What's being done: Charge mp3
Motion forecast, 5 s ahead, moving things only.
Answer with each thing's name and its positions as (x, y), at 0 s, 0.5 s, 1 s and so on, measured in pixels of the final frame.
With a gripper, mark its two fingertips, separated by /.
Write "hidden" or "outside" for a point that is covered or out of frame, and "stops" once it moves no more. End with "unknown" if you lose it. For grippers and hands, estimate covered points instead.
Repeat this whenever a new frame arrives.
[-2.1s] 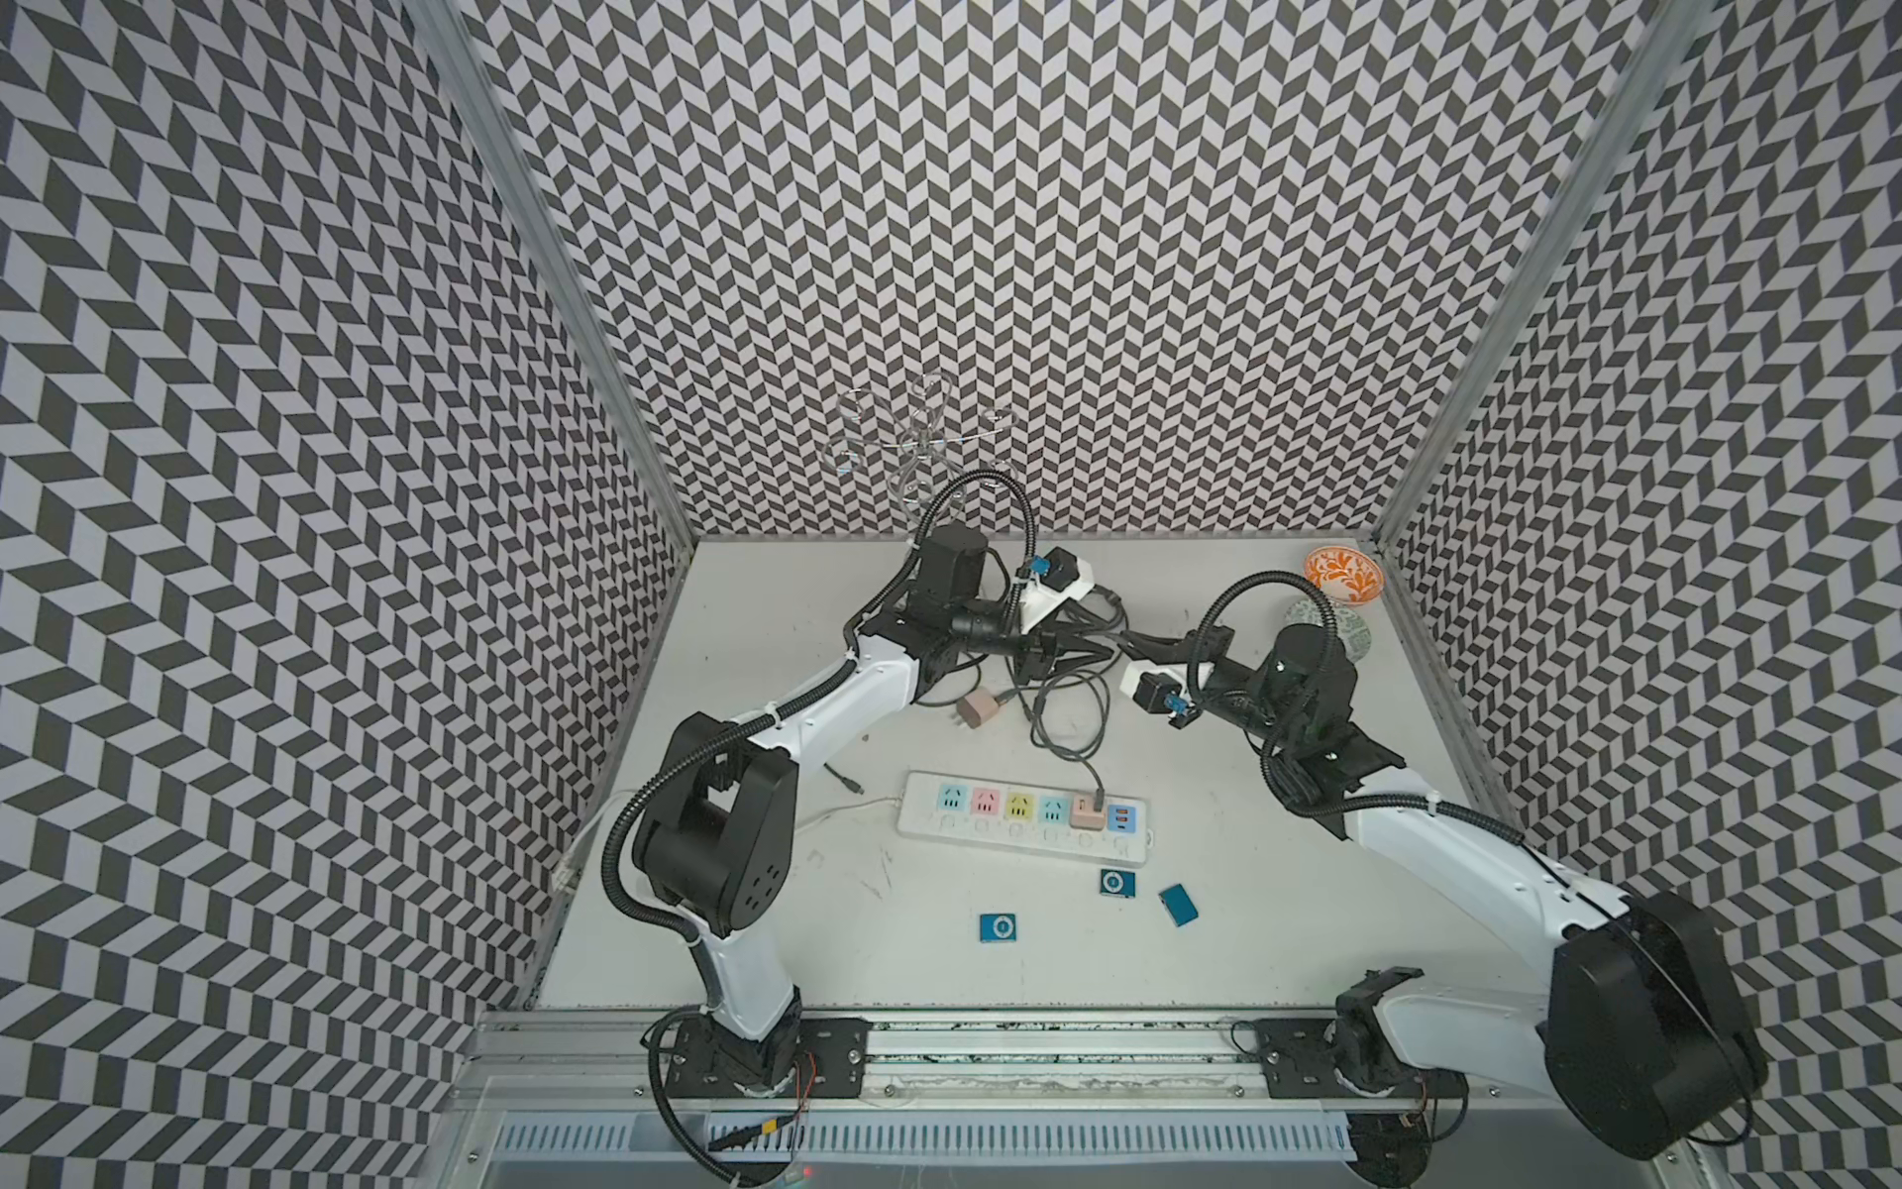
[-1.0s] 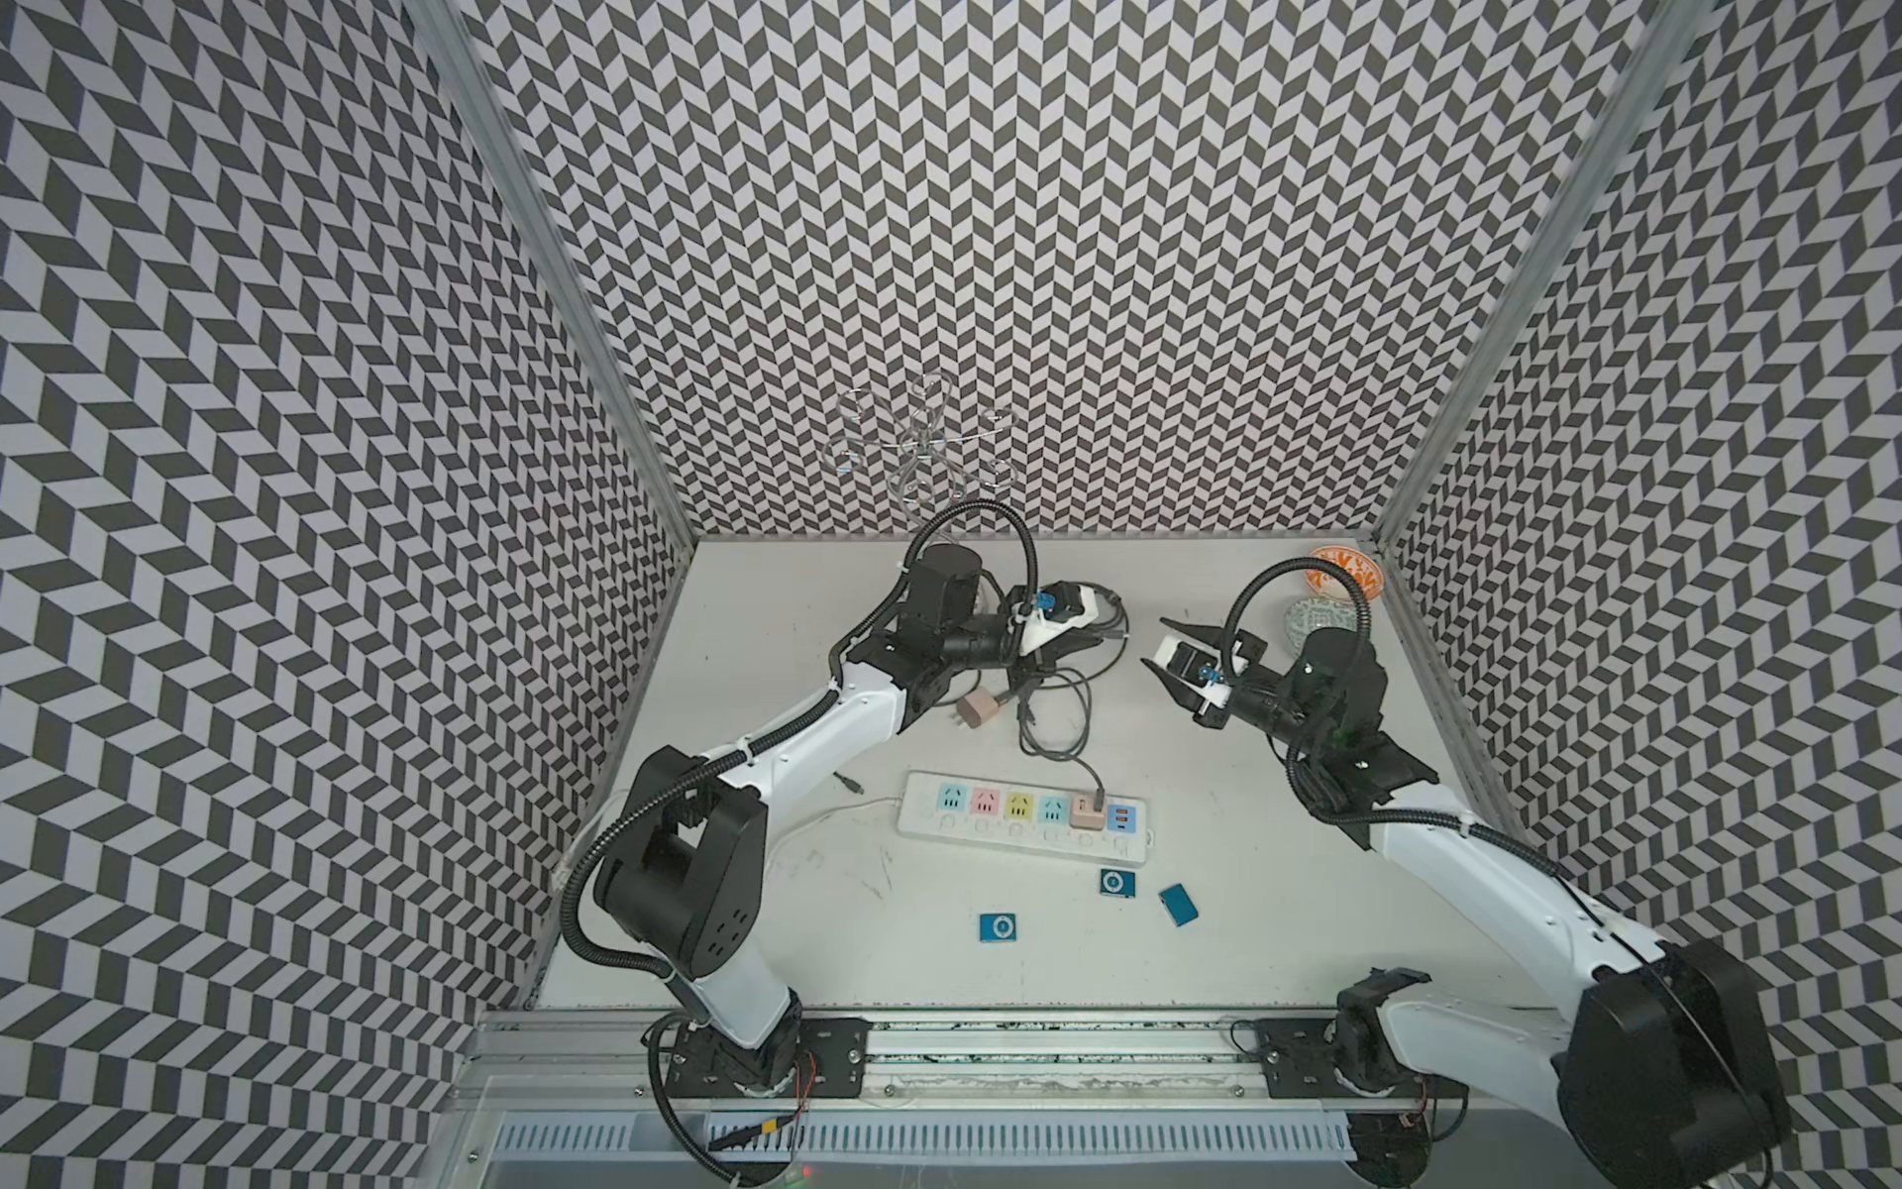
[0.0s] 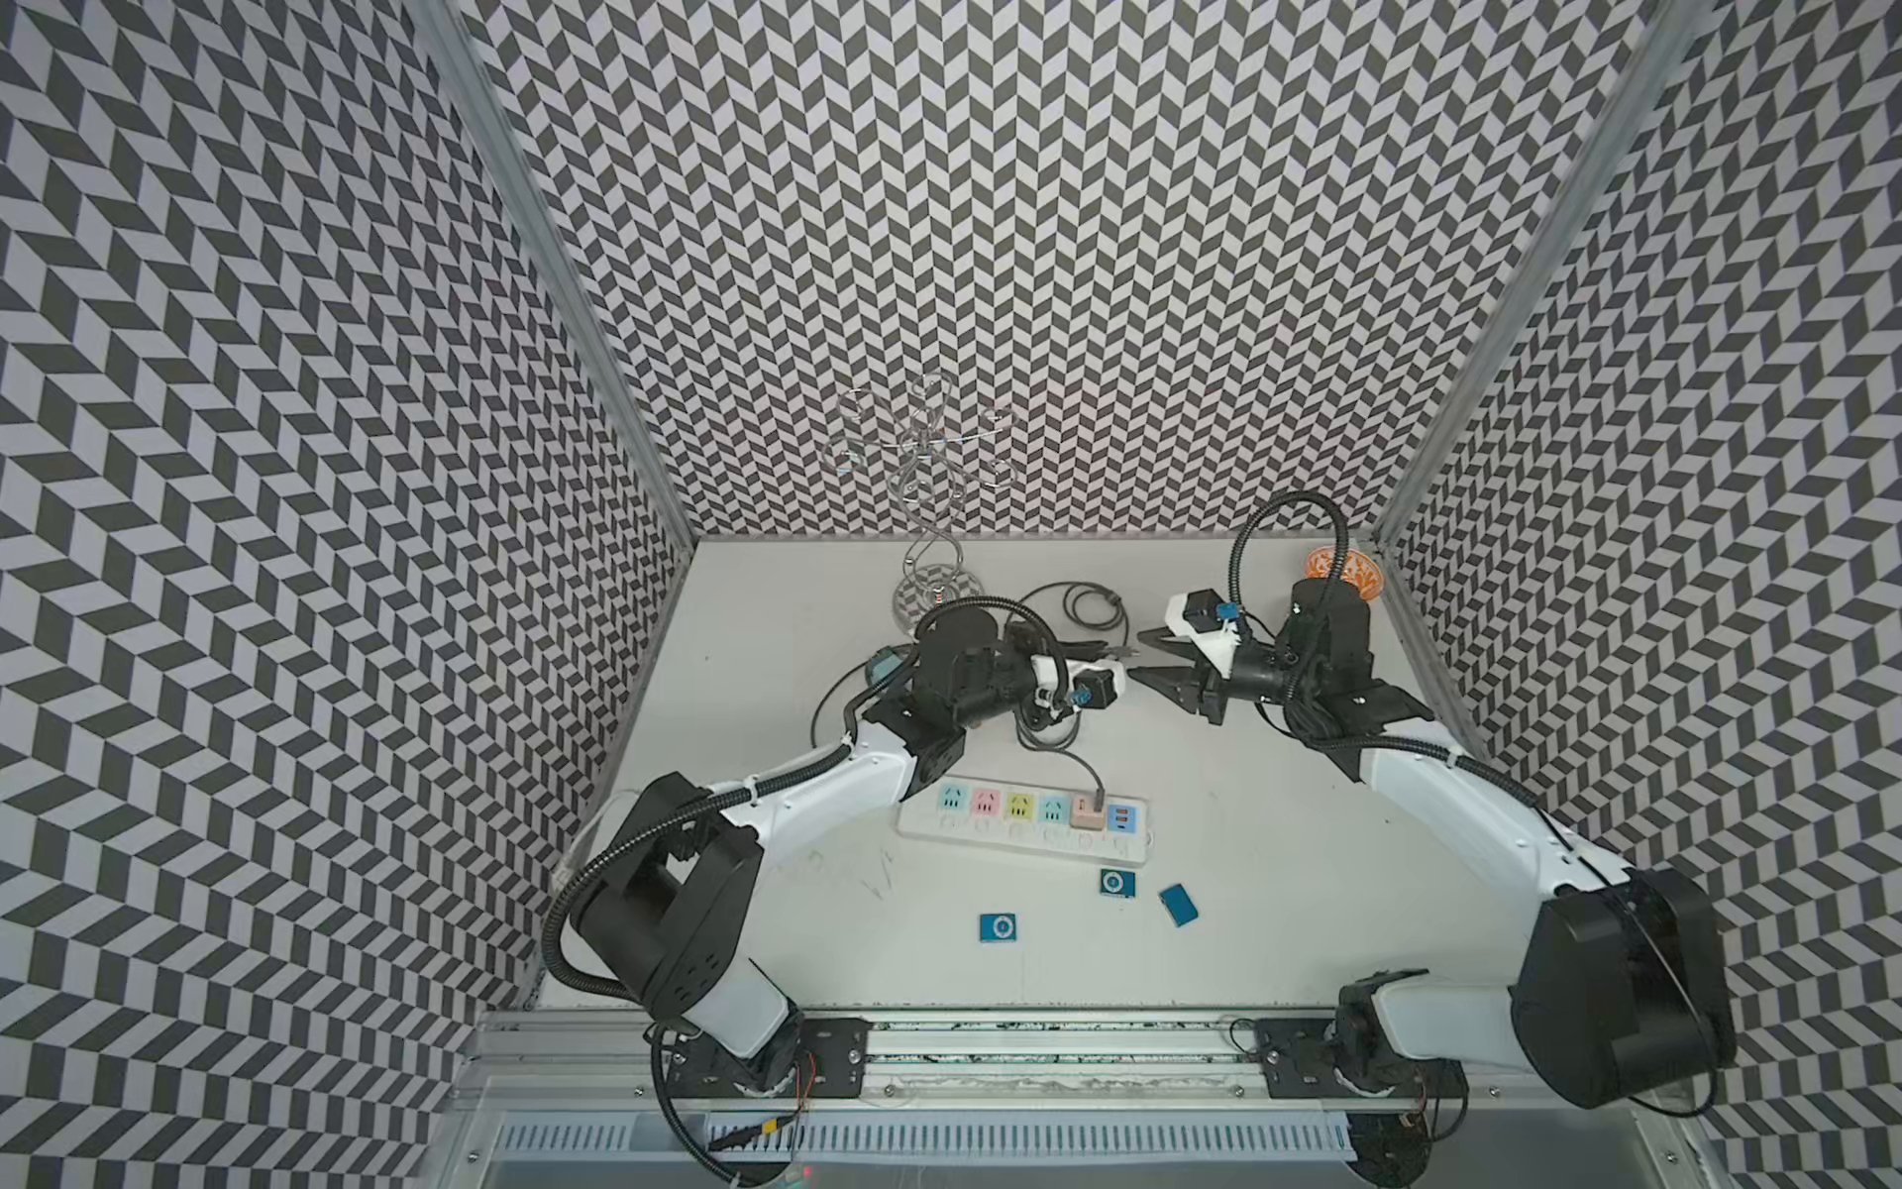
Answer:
robot's left gripper: (1105, 644)/(1106, 648) (1111, 648)/(1112, 652) (1112, 648)/(1112, 652) (1089, 622)/(1097, 662) (1108, 642)/(1111, 677) (1122, 659)/(1124, 685) (1125, 660)/(1127, 684) (1126, 673)/(1126, 680) (1125, 668)/(1126, 675) (1098, 645)/(1100, 651) (1075, 636)/(1076, 641)
robot's right gripper: (1127, 671)/(1135, 641) (1125, 671)/(1129, 652) (1124, 663)/(1125, 659) (1127, 663)/(1128, 659) (1127, 666)/(1128, 662) (1125, 675)/(1125, 671) (1126, 681)/(1127, 676) (1127, 682)/(1128, 678) (1121, 694)/(1132, 654) (1162, 687)/(1195, 665) (1147, 821)/(1186, 815)

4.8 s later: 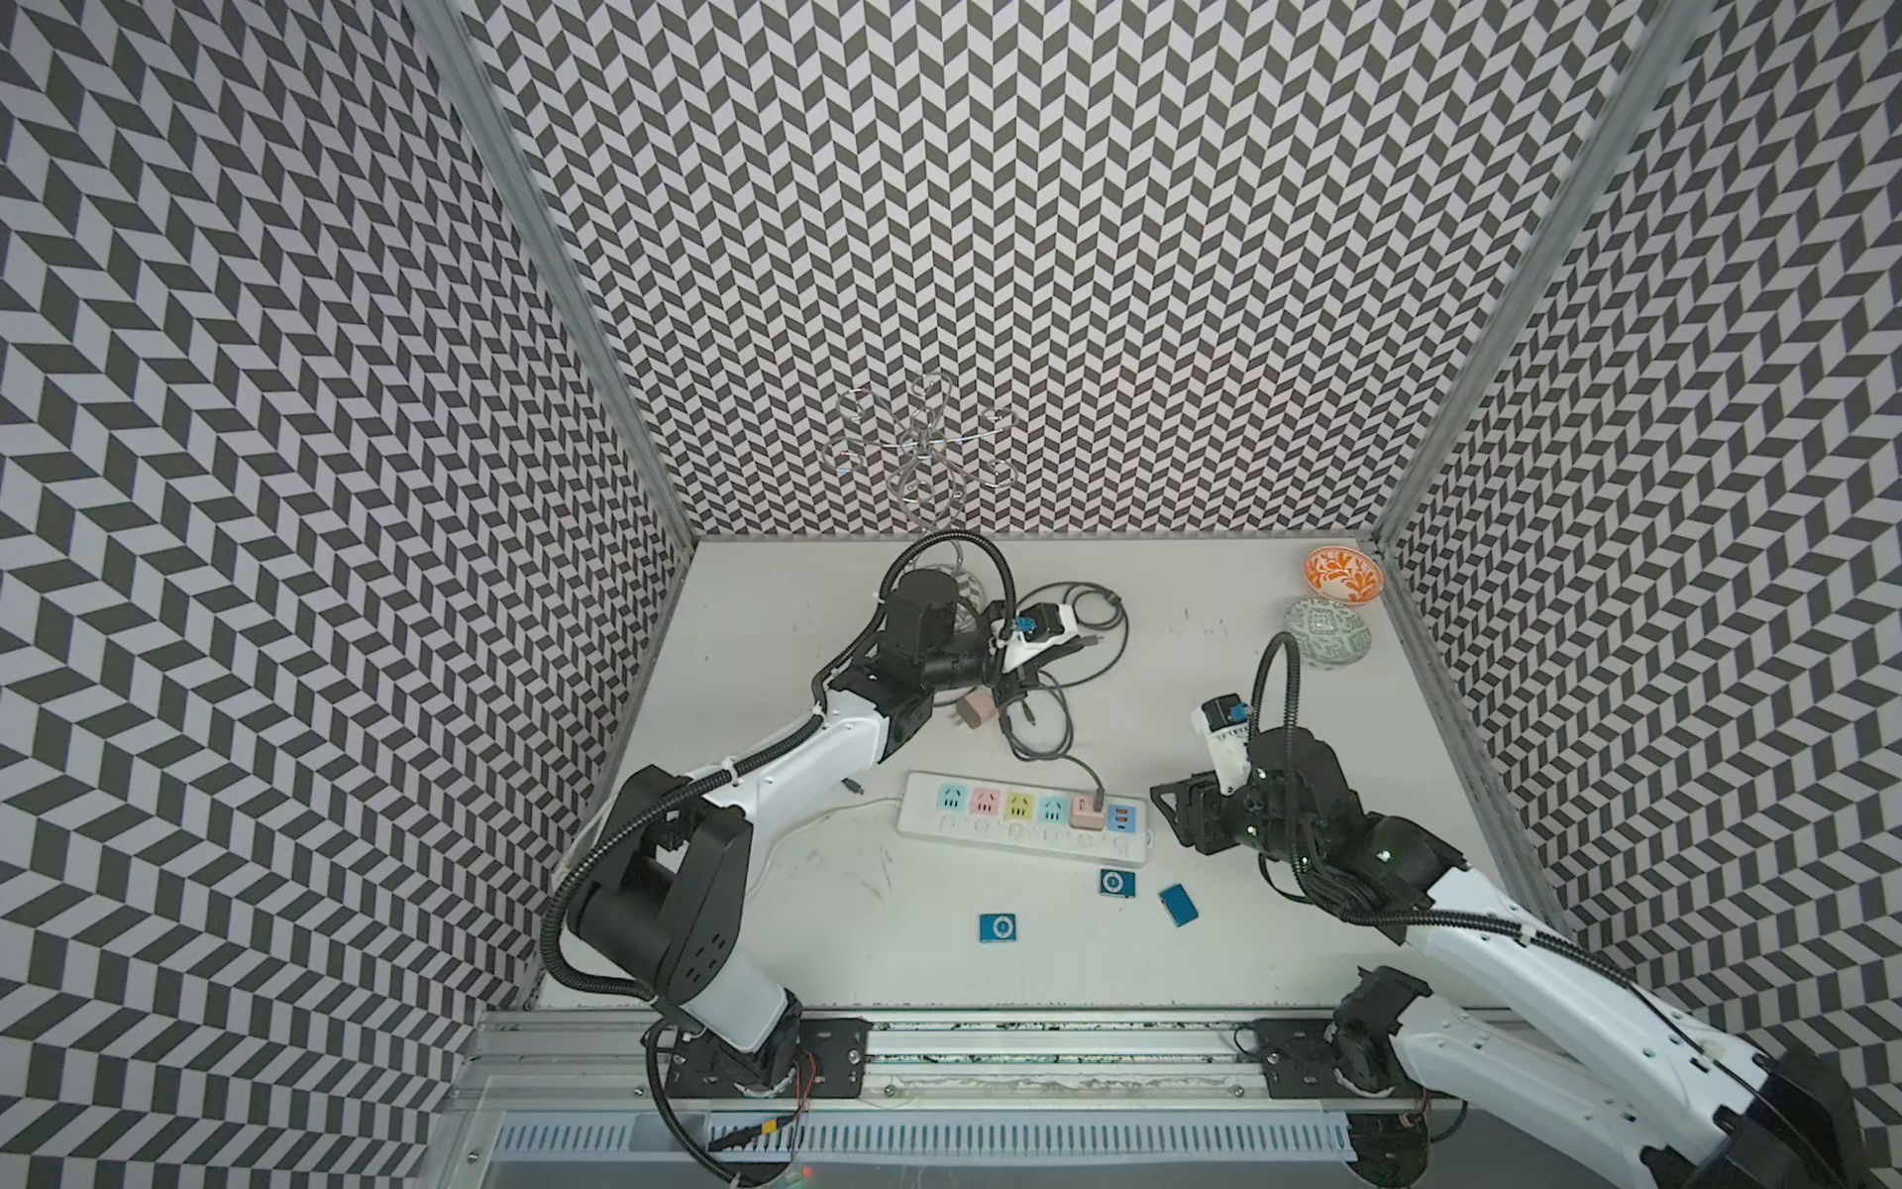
robot's right gripper: (1152, 792)/(1188, 781) (1156, 860)/(1195, 860) (1156, 890)/(1197, 889) (1150, 890)/(1186, 887) (1166, 895)/(1192, 893) (1178, 874)/(1197, 875) (1180, 862)/(1215, 861) (1175, 841)/(1206, 835) (1178, 864)/(1207, 856) stops

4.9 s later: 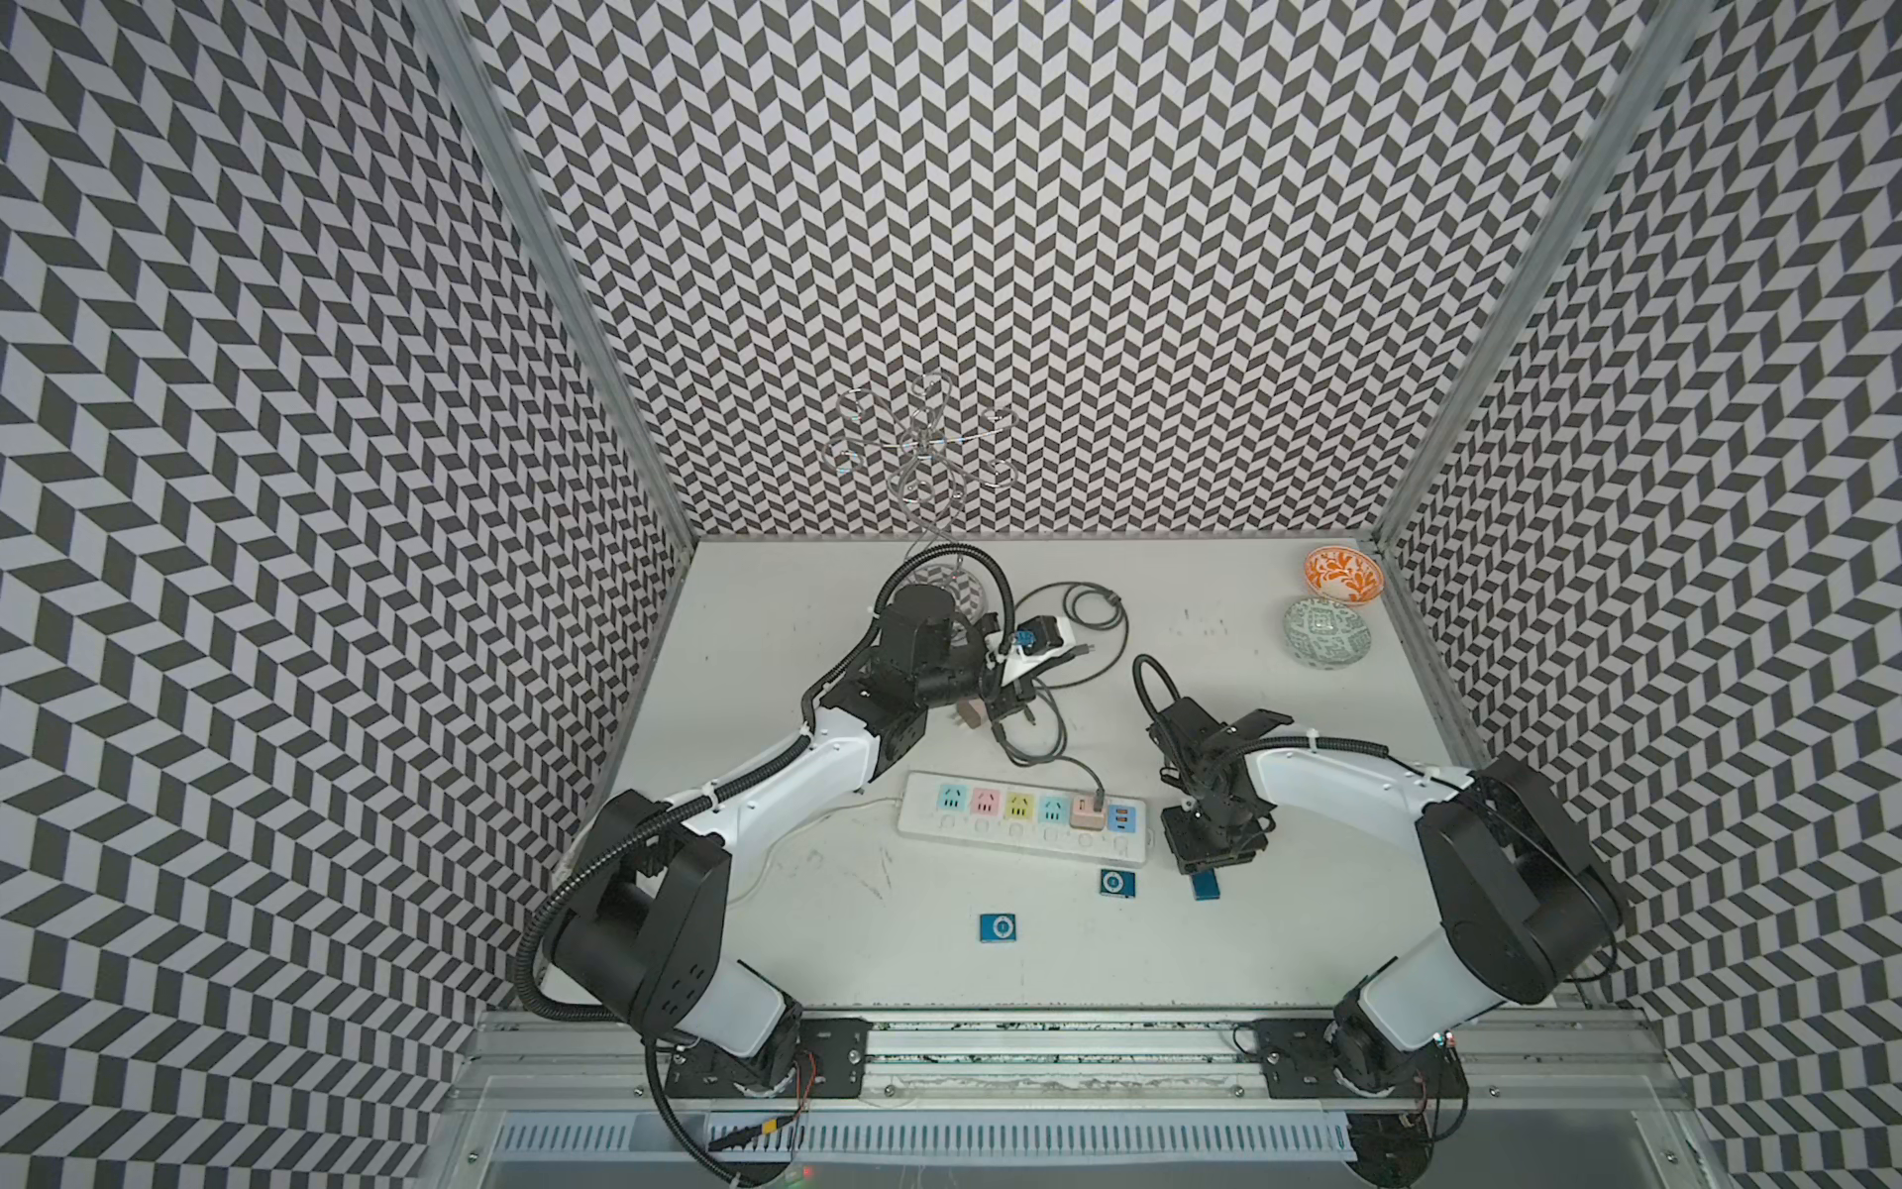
blue mp3 player: (1204, 883) (1191, 859) (1181, 825) (1190, 800) (1198, 791) (1194, 791) (1193, 800) (1195, 823) stops
robot's right gripper: (1182, 871)/(1208, 865) (1187, 872)/(1204, 869) (1168, 779)/(1185, 779) (1188, 798)/(1204, 799) (1207, 757)/(1222, 759) (1195, 774)/(1211, 775) (1186, 796)/(1203, 795) (1182, 807)/(1217, 806) (1159, 720)/(1209, 727) (1163, 756)/(1209, 763) (1173, 780)/(1209, 785)

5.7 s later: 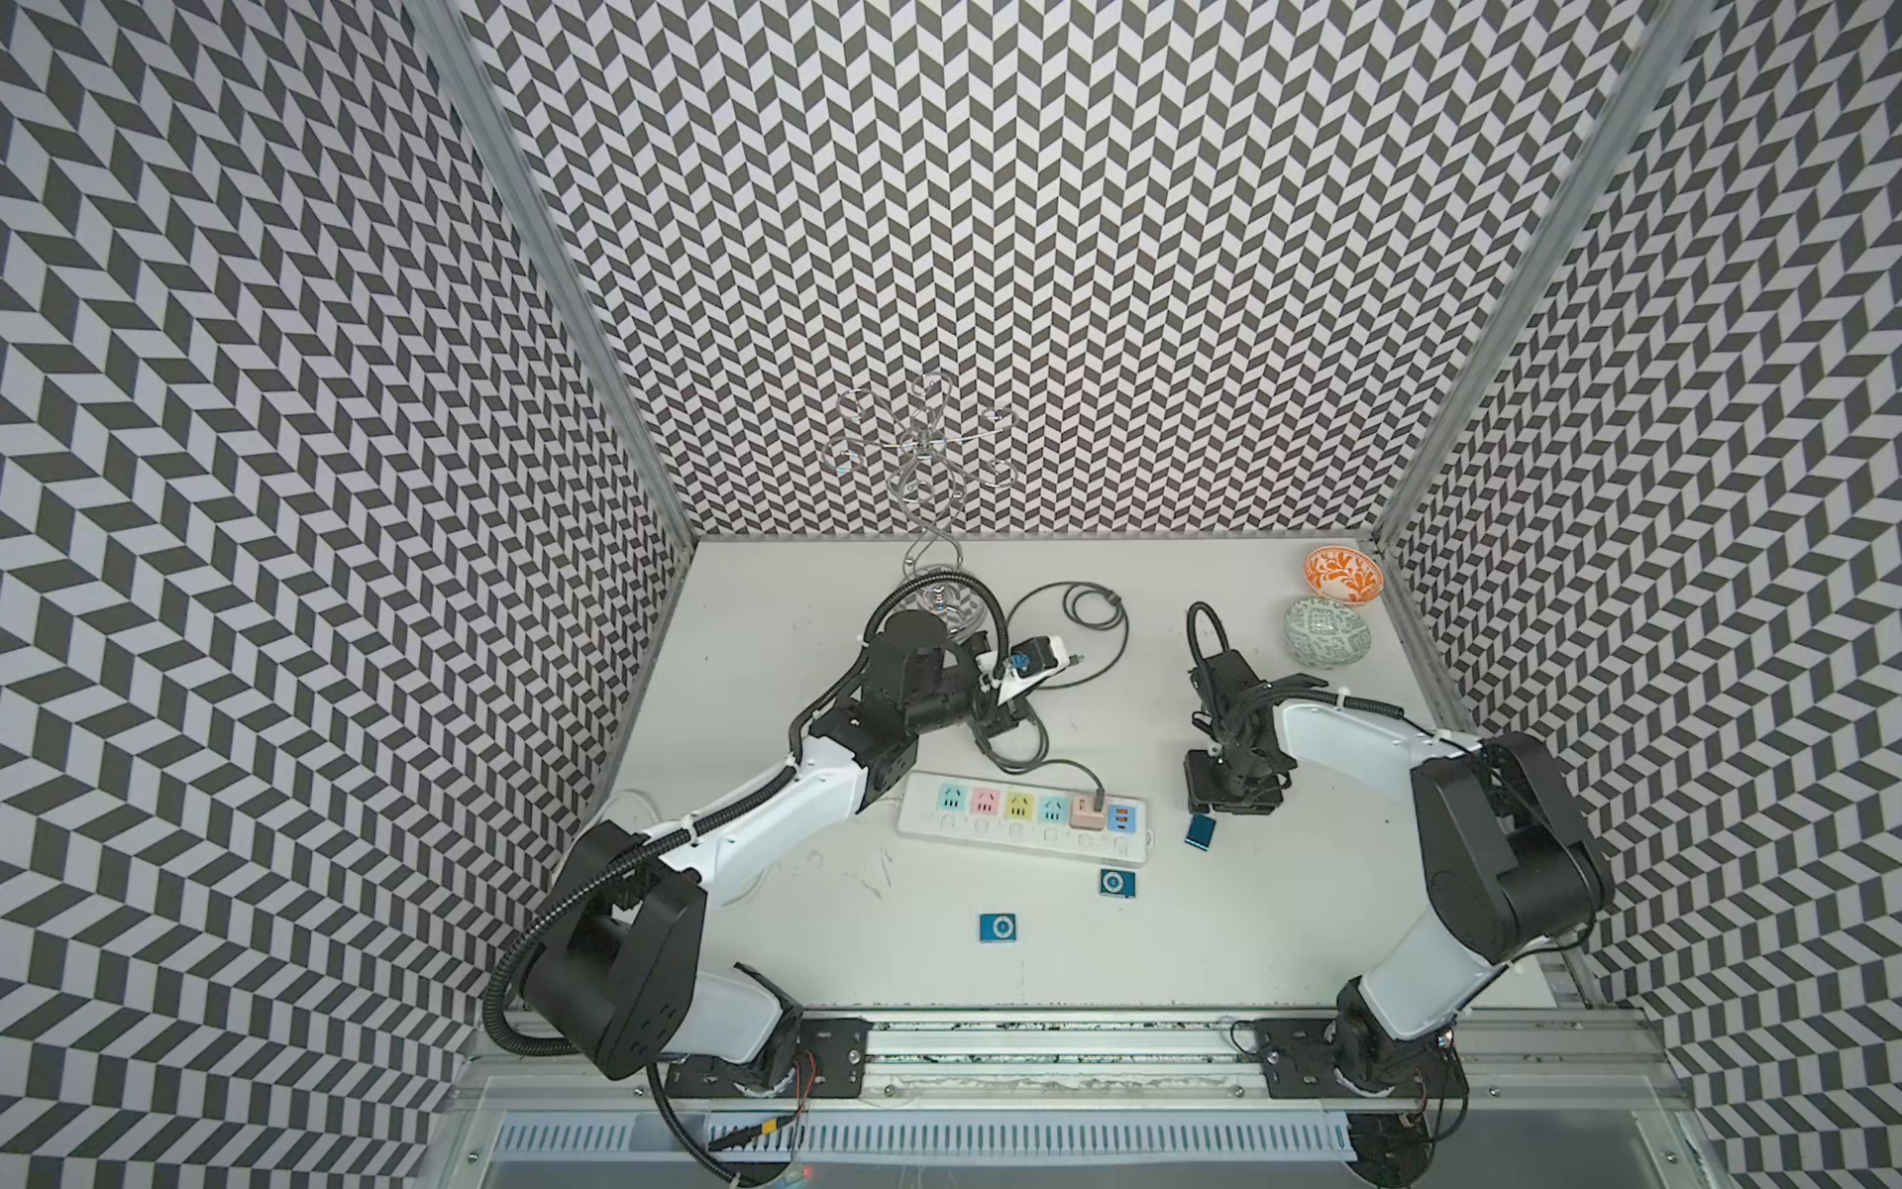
robot's left gripper: (1059, 661)/(1061, 667) (1057, 660)/(1059, 665) (1052, 656)/(1054, 661) (1047, 650)/(1049, 655) (1047, 649)/(1048, 655) (1048, 648)/(1050, 653) (1078, 667)/(1080, 673) (1093, 684)/(1095, 690) (1091, 690)/(1093, 695) (1097, 701)/(1099, 707) (1090, 685)/(1091, 690)
robot's right gripper: (1192, 809)/(1228, 809) (1184, 815)/(1222, 818) (1186, 827)/(1224, 835) (1189, 827)/(1221, 834) (1194, 829)/(1211, 834) (1164, 759)/(1181, 763) (1194, 802)/(1209, 805) (1187, 787)/(1202, 789) (1176, 804)/(1192, 806) (1168, 826)/(1220, 833) (1172, 765)/(1223, 778)

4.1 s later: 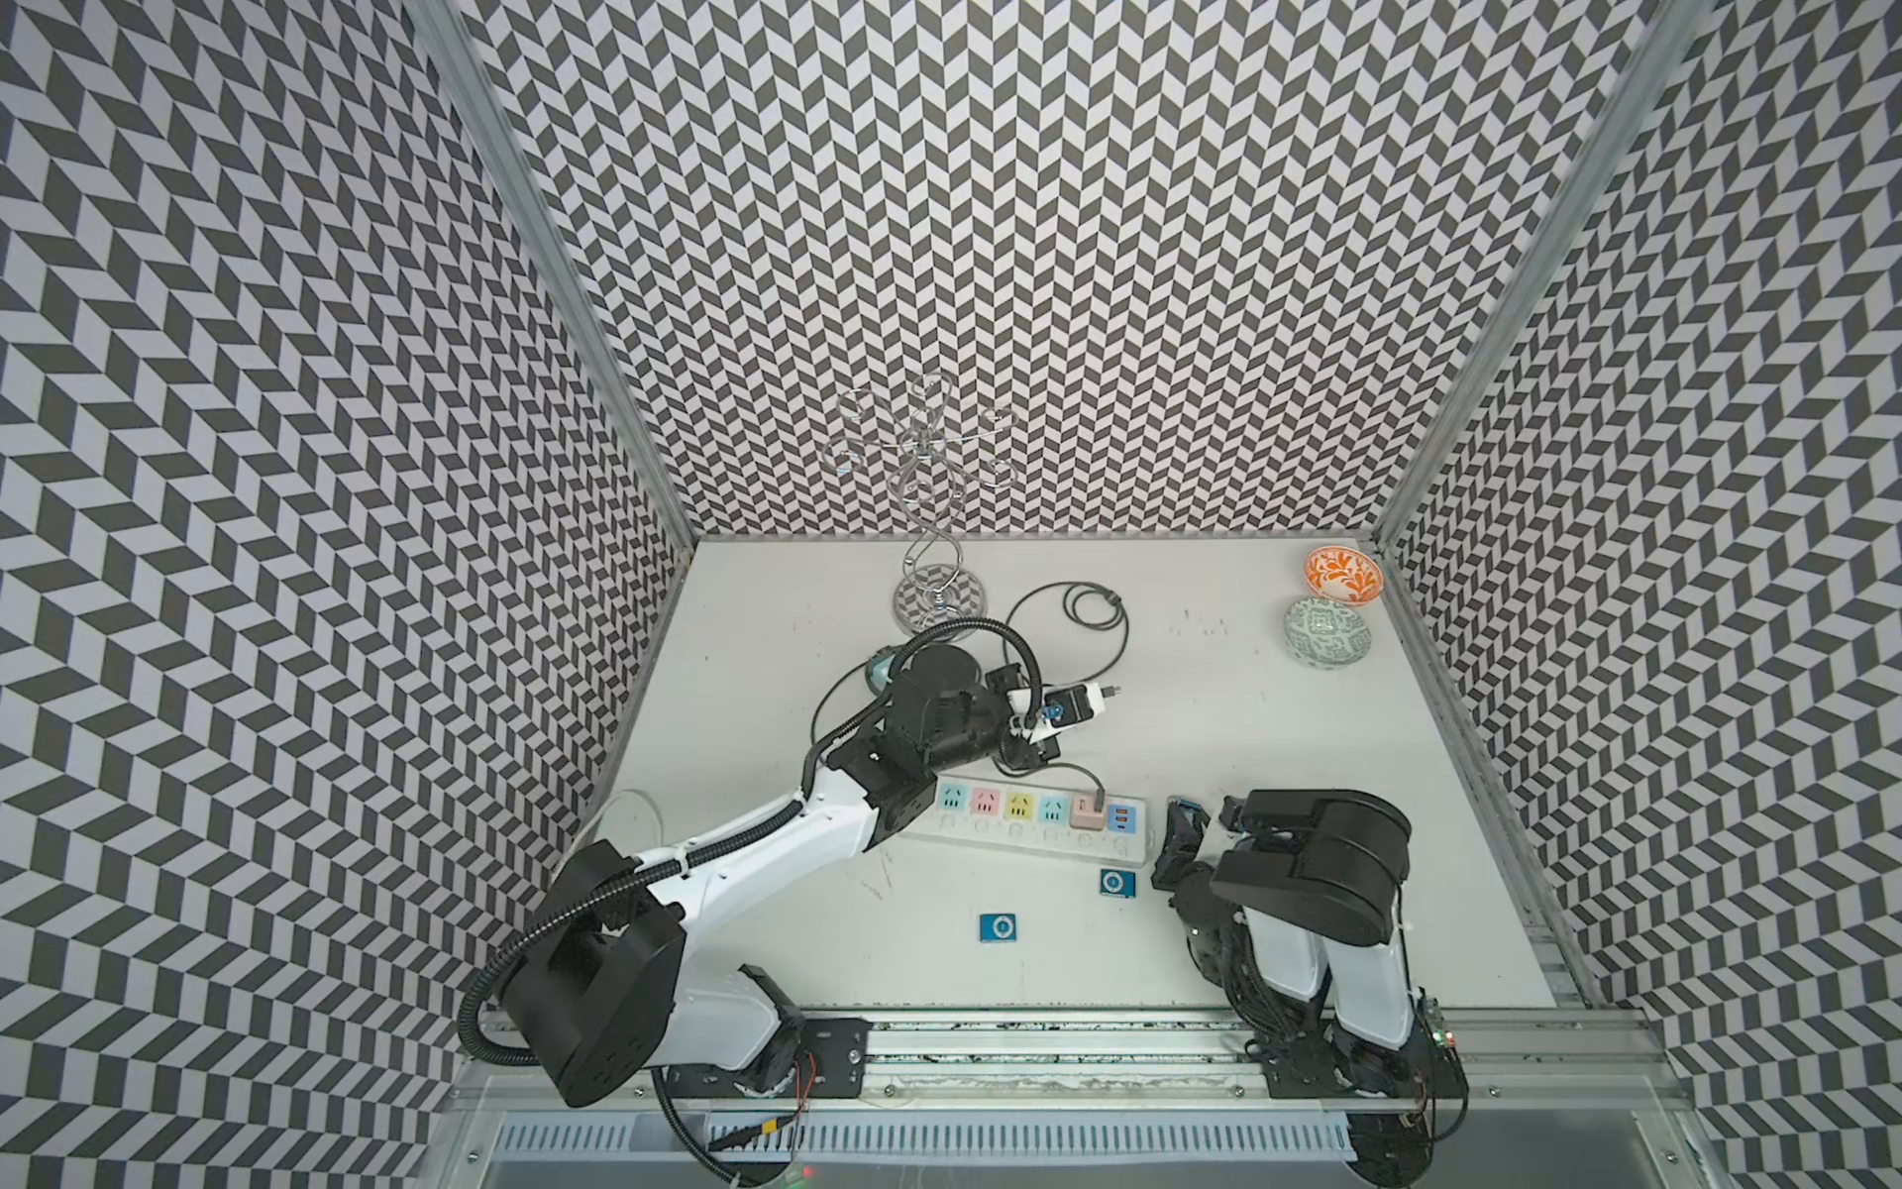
robot's right gripper: (1176, 813)/(1194, 816) (1160, 824)/(1214, 830) (1177, 758)/(1230, 772) (1162, 811)/(1204, 818) (1158, 795)/(1204, 804) (1200, 819)/(1248, 833) (1211, 839)/(1255, 851) (1174, 842)/(1215, 844) (1171, 846)/(1200, 845) stops

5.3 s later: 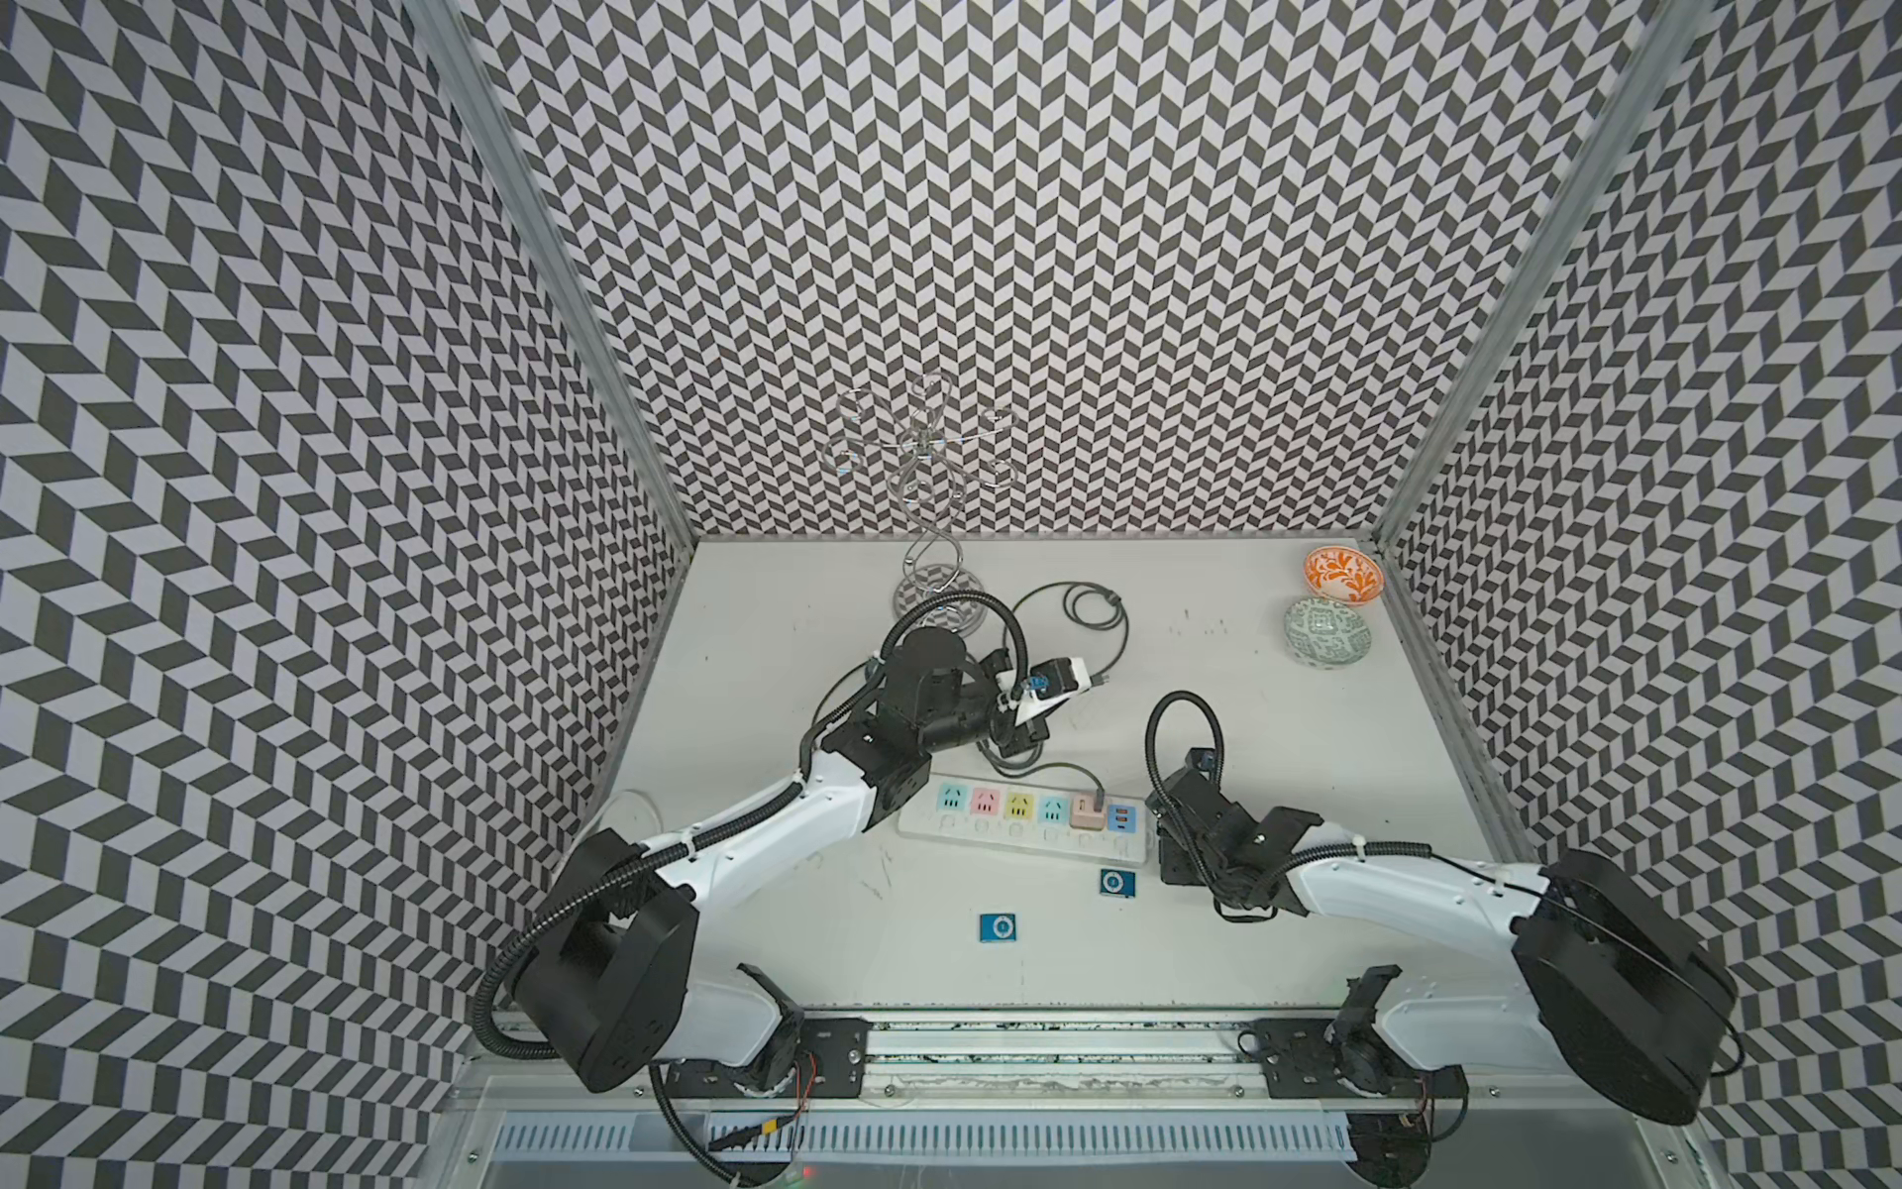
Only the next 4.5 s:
grey charging cable: (1031, 737) (1028, 737) (1038, 737) (1045, 740) (1050, 742) (1054, 743) (1056, 743) (1057, 743) stops
robot's left gripper: (1083, 681)/(1085, 687) (1078, 680)/(1080, 685) (1099, 668)/(1102, 673) (1108, 680)/(1111, 685) (1118, 685)/(1121, 690) (1114, 686)/(1116, 691) (1113, 688)/(1115, 693) (1115, 687)/(1117, 693) stops
robot's right gripper: (1169, 850)/(1194, 851) (1183, 794)/(1200, 794) (1157, 690)/(1173, 684) stops

